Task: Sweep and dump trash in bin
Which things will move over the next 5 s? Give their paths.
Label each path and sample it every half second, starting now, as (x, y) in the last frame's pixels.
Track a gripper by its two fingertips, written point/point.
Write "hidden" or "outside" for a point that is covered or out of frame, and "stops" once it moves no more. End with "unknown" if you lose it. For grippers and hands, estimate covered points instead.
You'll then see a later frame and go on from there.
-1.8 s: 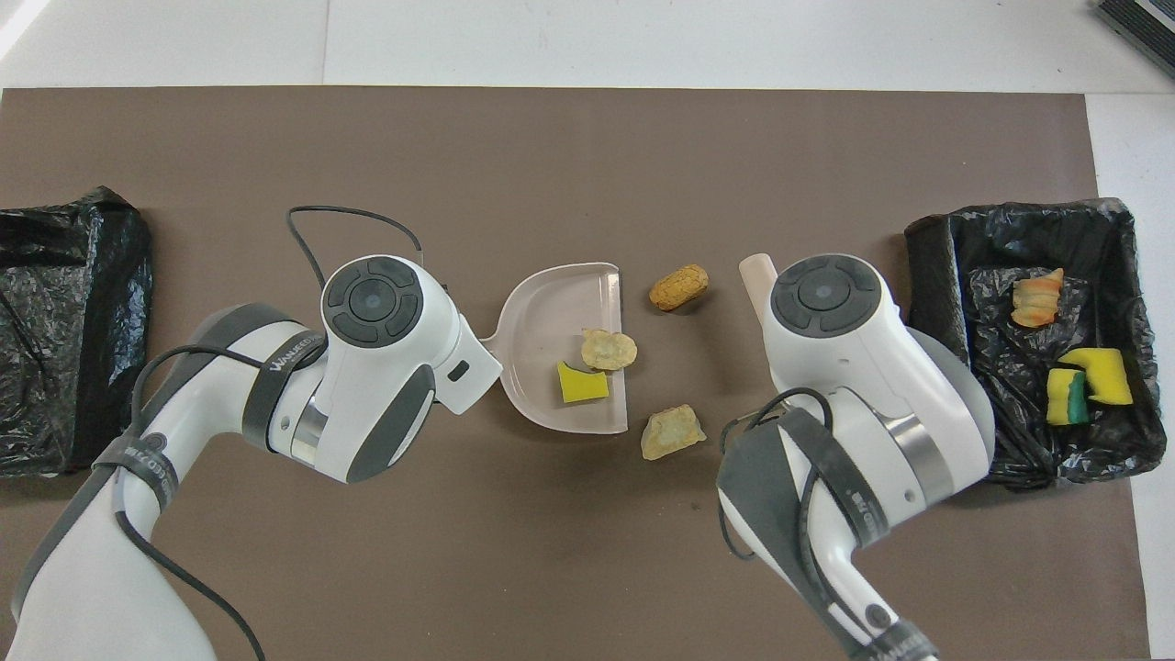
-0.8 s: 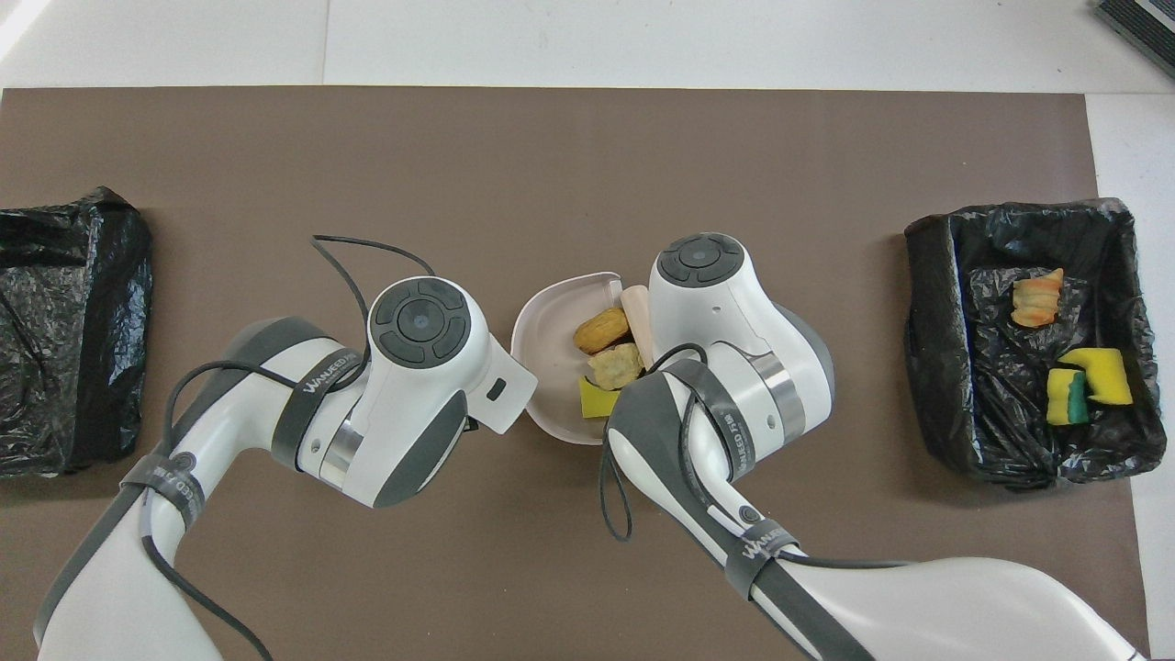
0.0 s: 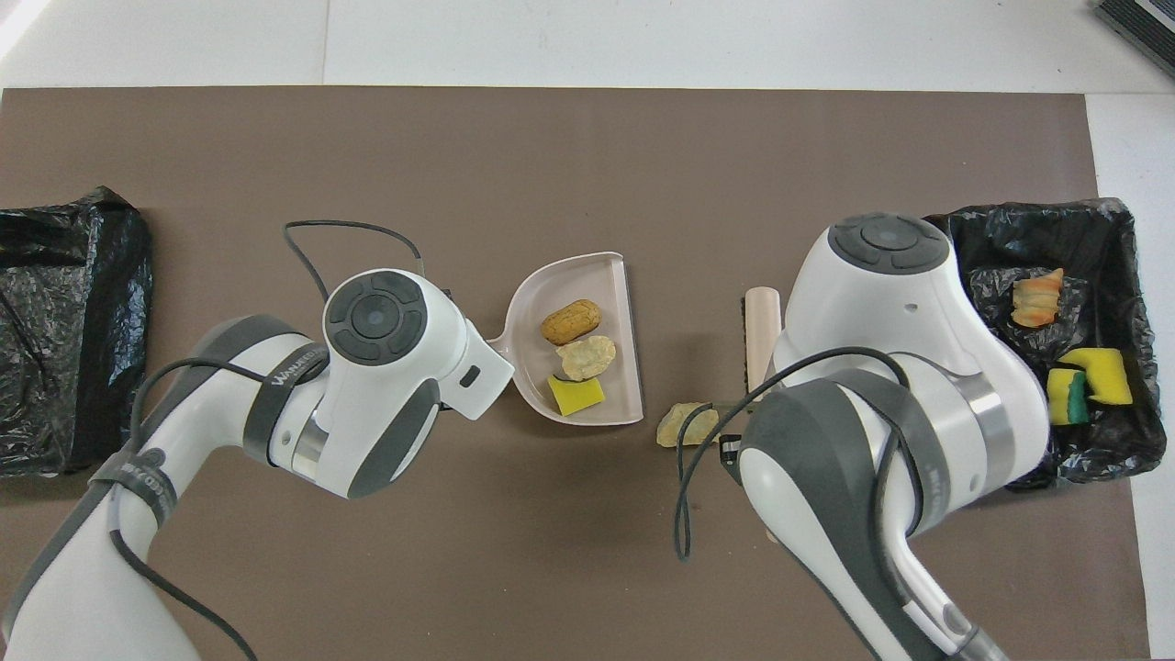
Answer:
beige dustpan: (569, 342) (540, 388) (560, 423) (570, 428) (568, 410) (534, 377) (435, 332) (256, 300) (57, 323) (9, 316) (4, 326)
beige hand brush: (766, 395) (766, 463) (724, 468) (660, 470) (658, 465) (692, 476) (661, 504) (592, 530) (584, 538) stops
golden brown nugget: (571, 321) (542, 364) (561, 399) (560, 393) (554, 367) (521, 331) (426, 282) (254, 245) (48, 270) hidden hidden
small pale ridged pastry: (586, 356) (558, 402) (577, 438) (556, 438) (542, 428) (504, 399) (406, 356) (229, 327) (26, 358) hidden hidden
tan bread chunk: (688, 426) (688, 426) (668, 427) (612, 415) (582, 401) (545, 368) (449, 322) (275, 293) (73, 318) hidden hidden
yellow sponge piece: (576, 395) (547, 444) (568, 477) (572, 481) (570, 463) (535, 433) (437, 393) (258, 368) (61, 398) hidden hidden
robot's left gripper: (458, 364)/(455, 341) (415, 405)/(414, 380) (447, 456)/(444, 432) (462, 455)/(460, 431) (465, 434)/(463, 411) (424, 400)/(423, 376) (326, 352)/(326, 325) (103, 316)/(105, 288) outside outside outside
robot's right gripper: (784, 492)/(760, 491) (784, 547)/(763, 547) (740, 550)/(720, 550) (672, 553)/(653, 554) (676, 555)/(656, 558) (743, 567)/(721, 570) (699, 605)/(677, 606) (601, 613)/(580, 613) (593, 625)/(573, 625) (597, 622)/(573, 623) (619, 566)/(548, 564)

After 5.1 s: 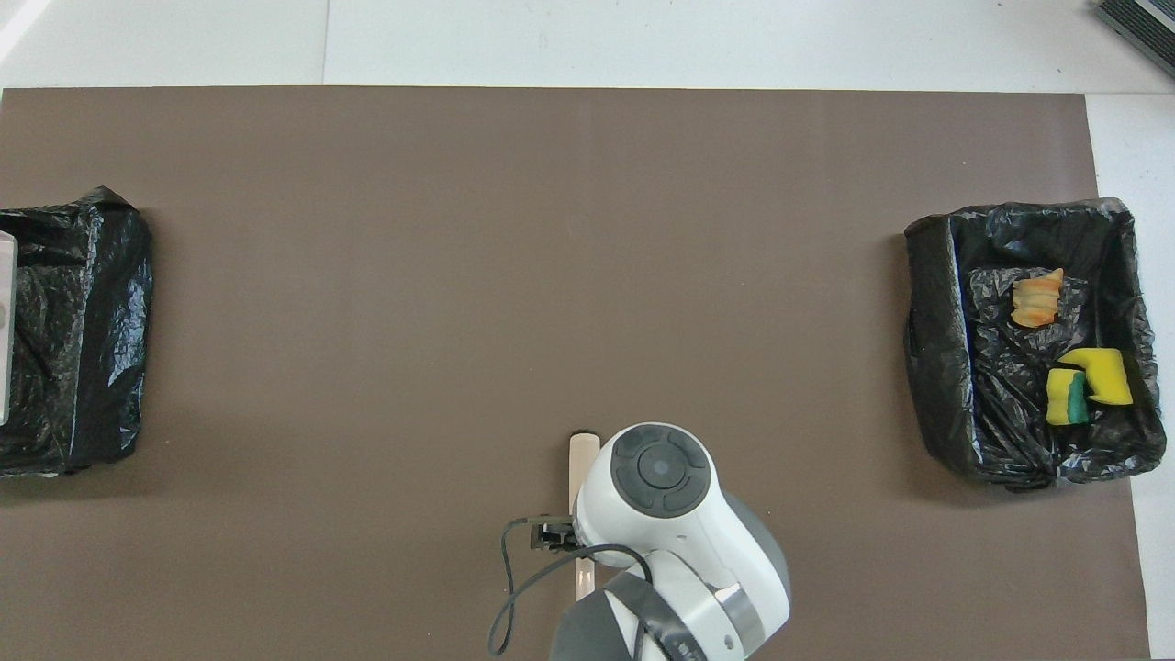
beige dustpan: (4, 327) hidden hidden (7, 308) (71, 267) (194, 238) (352, 215) (509, 256) (576, 273) stops
golden brown nugget: hidden (18, 263) (55, 250) (55, 250) hidden hidden hidden (55, 250) (55, 250) (55, 250) hidden
small pale ridged pastry: hidden (6, 310) hidden hidden hidden hidden hidden (2, 272) (2, 272) (2, 272) hidden
robot's left gripper: outside outside outside outside outside (143, 350)/(112, 344) (360, 320)/(333, 322) (547, 354)/(524, 353) (603, 359)/(565, 361) (531, 286)/(458, 303) (353, 236)/(274, 254)
robot's right gripper: (628, 551)/(555, 550) (756, 412)/(683, 404) (841, 325)/(761, 312) (1043, 284)/(945, 269) outside/(1091, 337) (1173, 354)/(1066, 342) stops

